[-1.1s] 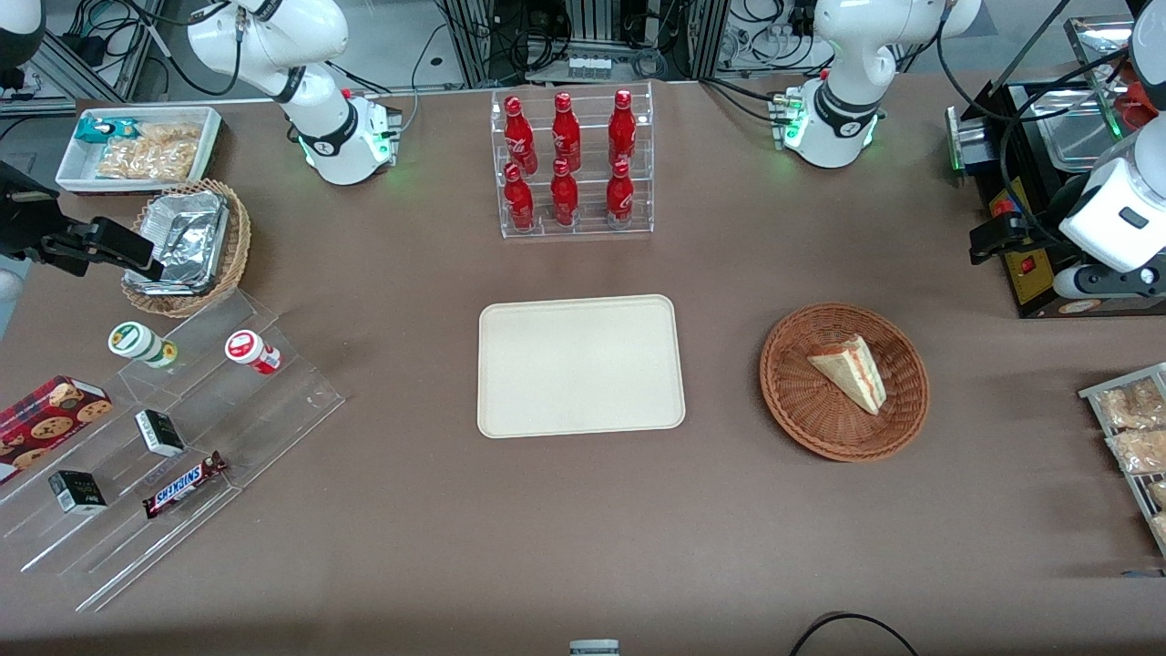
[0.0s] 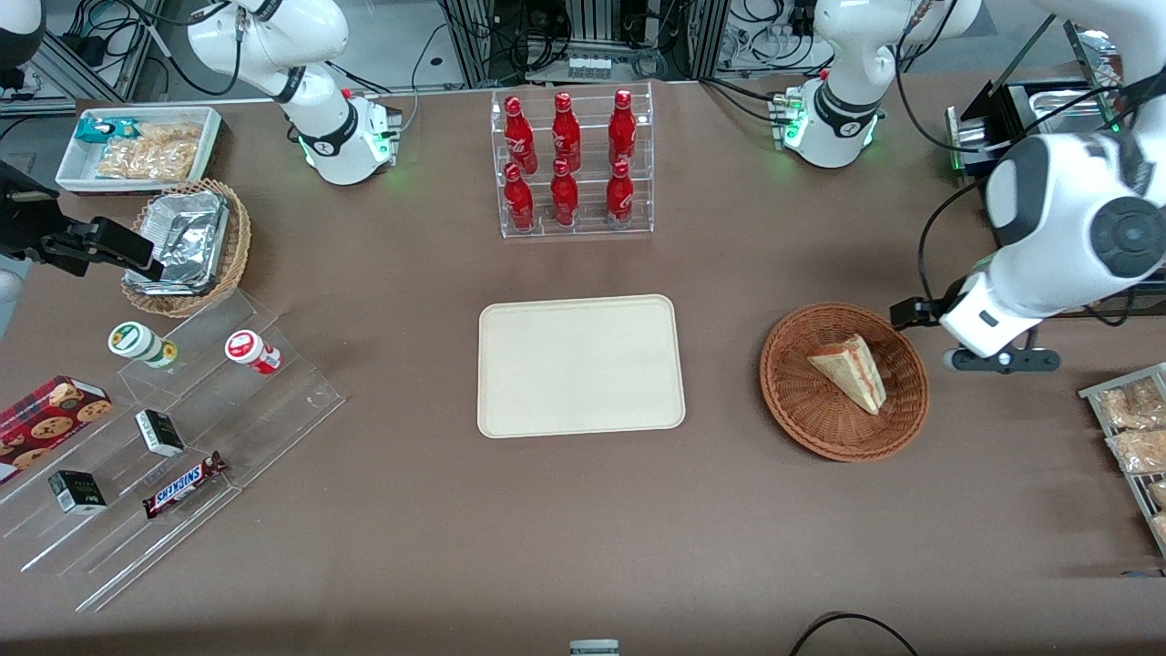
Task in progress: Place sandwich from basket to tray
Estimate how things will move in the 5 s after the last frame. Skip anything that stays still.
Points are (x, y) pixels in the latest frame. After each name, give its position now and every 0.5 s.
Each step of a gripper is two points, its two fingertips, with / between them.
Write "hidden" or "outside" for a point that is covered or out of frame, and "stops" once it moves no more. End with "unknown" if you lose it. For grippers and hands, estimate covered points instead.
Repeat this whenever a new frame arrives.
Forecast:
triangular sandwich: (849, 372) (849, 372) (849, 372) (849, 372) (849, 372) (849, 371) (848, 368) (800, 364) (724, 373) (650, 382) (620, 373)
gripper: (899, 325)/(958, 325) (865, 341)/(917, 334) (857, 367)/(892, 334) (854, 380)/(873, 338) (844, 379)/(861, 336) (836, 371)/(847, 345) (845, 350)/(853, 344) (803, 338)/(811, 337) (723, 346)/(731, 345) (648, 354)/(656, 352) (596, 356)/(603, 354)

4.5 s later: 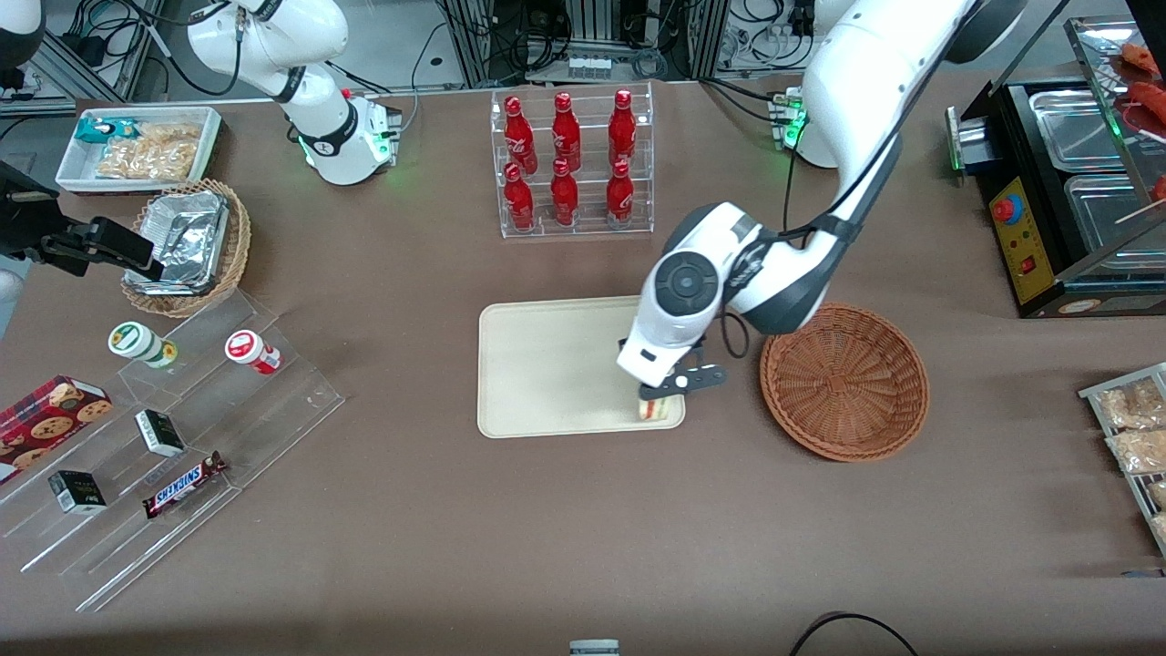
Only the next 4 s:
triangular sandwich: (652, 383) (622, 374) (591, 365) (578, 361) stops
gripper: (653, 354)/(661, 352) (599, 357)/(606, 355) (576, 342)/(583, 340) (569, 340)/(587, 335) (558, 350)/(606, 334) (602, 355)/(653, 333) (707, 378)/(761, 354) (808, 355)/(868, 337) (898, 316)/(966, 308)

